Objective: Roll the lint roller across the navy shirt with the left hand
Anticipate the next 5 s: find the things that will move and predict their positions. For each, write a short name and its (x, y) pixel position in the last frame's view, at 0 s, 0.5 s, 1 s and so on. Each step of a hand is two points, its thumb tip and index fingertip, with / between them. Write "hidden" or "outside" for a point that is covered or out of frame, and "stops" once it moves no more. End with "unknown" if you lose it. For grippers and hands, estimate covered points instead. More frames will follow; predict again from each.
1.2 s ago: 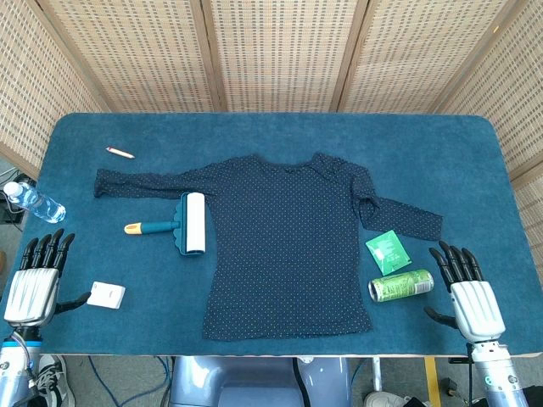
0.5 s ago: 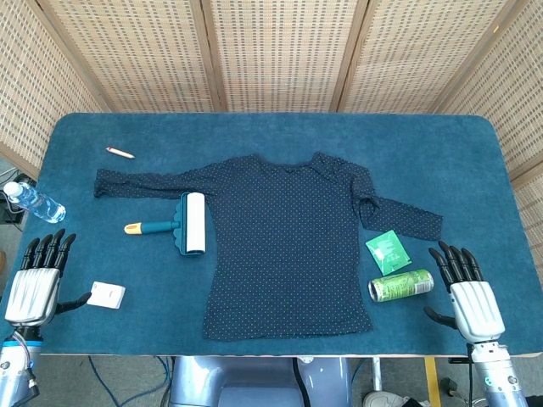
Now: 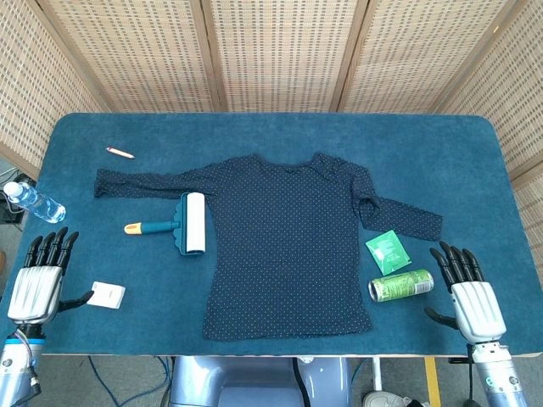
teal lint roller: (180, 225) (180, 225) (180, 225) (180, 225) (180, 225) (180, 225) (180, 225) (181, 220) (186, 216) (202, 217) (224, 219)
left robot hand: (93, 292)/(77, 232) (104, 267)/(93, 208) (114, 248)/(109, 213) (126, 243)/(126, 216) (136, 241)/(138, 218) (143, 240)/(144, 219) (150, 239)/(149, 221) (151, 231)/(151, 217) (154, 225)/(155, 211) (171, 225)/(174, 212) (197, 226)/(201, 215)
right robot hand: (425, 309)/(431, 248) (426, 307)/(432, 248) (427, 306)/(434, 247) (428, 305)/(434, 247) (427, 305)/(433, 247) (427, 306)/(432, 247) (427, 306)/(432, 247) (427, 305)/(434, 246) (430, 304)/(438, 245) (433, 303)/(442, 243) (434, 303)/(442, 242)

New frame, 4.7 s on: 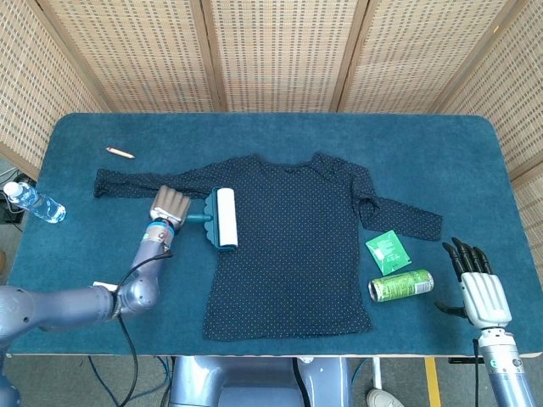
teal lint roller: (210, 218) (236, 219) (270, 223) (243, 223) (201, 220) (228, 222) (255, 223) (259, 226) (227, 224) (198, 221) (180, 221)
left robot hand: (181, 226)/(184, 214) (210, 227)/(214, 216) (248, 231)/(252, 218) (222, 231)/(227, 218) (178, 229)/(182, 215) (206, 231)/(210, 217) (234, 232)/(238, 219) (239, 235)/(243, 222) (206, 233)/(208, 218) (170, 231)/(173, 217) (150, 233)/(155, 203)
right robot hand: (434, 303)/(443, 242) (433, 303)/(442, 242) (433, 302)/(442, 242) (428, 305)/(436, 245) (424, 309)/(430, 248) (427, 308)/(433, 247) (429, 306)/(436, 246) (429, 306)/(437, 246) (426, 309)/(432, 248) (420, 313)/(424, 252) (419, 313)/(424, 253)

